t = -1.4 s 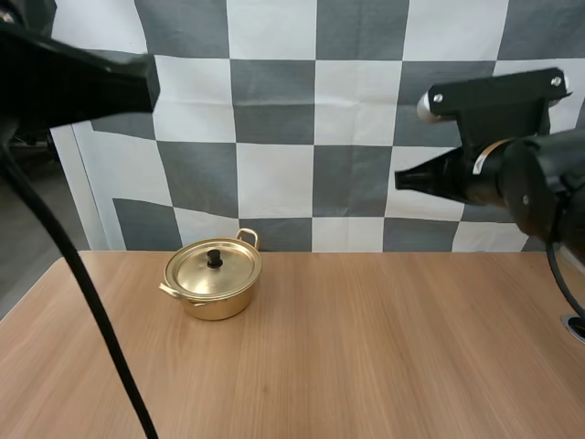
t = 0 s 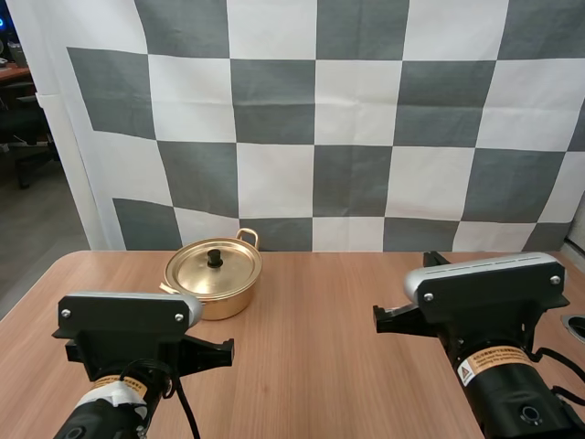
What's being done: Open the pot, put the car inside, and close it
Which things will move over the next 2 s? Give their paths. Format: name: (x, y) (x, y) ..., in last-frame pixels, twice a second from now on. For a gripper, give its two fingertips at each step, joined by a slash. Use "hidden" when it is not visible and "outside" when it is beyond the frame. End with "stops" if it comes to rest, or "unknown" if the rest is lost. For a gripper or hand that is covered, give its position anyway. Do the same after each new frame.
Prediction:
robot's right gripper: (432, 262)/(432, 261) (438, 296)/(438, 296) (439, 314)/(439, 314) stops

